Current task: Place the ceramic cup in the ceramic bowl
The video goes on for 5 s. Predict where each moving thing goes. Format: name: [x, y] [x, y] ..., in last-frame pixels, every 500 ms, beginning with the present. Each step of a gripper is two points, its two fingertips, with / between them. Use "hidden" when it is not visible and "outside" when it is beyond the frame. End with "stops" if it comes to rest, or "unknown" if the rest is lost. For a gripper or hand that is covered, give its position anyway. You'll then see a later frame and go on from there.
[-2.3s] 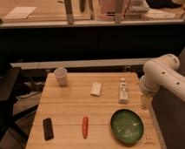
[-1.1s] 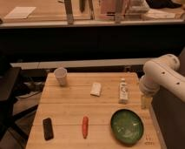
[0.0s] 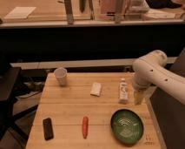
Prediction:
robot's right gripper: [136, 104]/[130, 83] [127, 98]/[120, 78] [116, 94]/[109, 74] [109, 91]/[101, 72] [103, 88]/[93, 69] [96, 85]/[86, 68] [93, 84]/[82, 67] [90, 82]/[78, 66] [87, 81]/[75, 65] [84, 79]/[72, 64] [82, 79]/[70, 64]

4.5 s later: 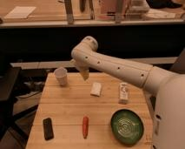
robot's right gripper: [84, 79]/[72, 64] [82, 79]/[70, 64] [80, 78]/[68, 64] [78, 78]/[65, 64] [76, 78]/[63, 65] [74, 79]/[60, 67] [73, 80]/[59, 69] [73, 82]/[59, 71] [73, 83]/[59, 73] [72, 84]/[58, 74] [72, 85]/[58, 75]

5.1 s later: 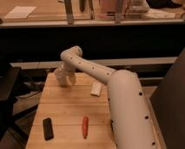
white cup: [61, 77] [61, 77] [63, 78] [66, 75] [73, 73] [80, 72] [86, 73] [90, 75] [96, 77] [99, 80] [101, 85]
robot's right gripper: [72, 85]/[58, 75] [68, 84]/[60, 78] [66, 81]/[64, 79] [71, 77]/[69, 76] [78, 75]/[77, 74] [85, 75]/[83, 74] [90, 76]/[89, 75] [96, 78]/[95, 77] [101, 81]/[99, 79] [104, 84]/[103, 83] [107, 88]/[106, 87]

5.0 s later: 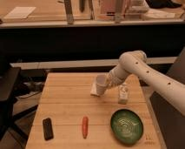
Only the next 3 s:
white cup: [101, 85] [107, 89] [112, 92] [118, 96] [120, 99] [122, 101] [123, 103]
robot's right gripper: [107, 88]/[106, 87] [111, 93]/[110, 92] [116, 97]/[115, 95] [124, 101]/[123, 99] [128, 105]/[127, 103] [130, 109]/[129, 108] [131, 113]/[129, 111]

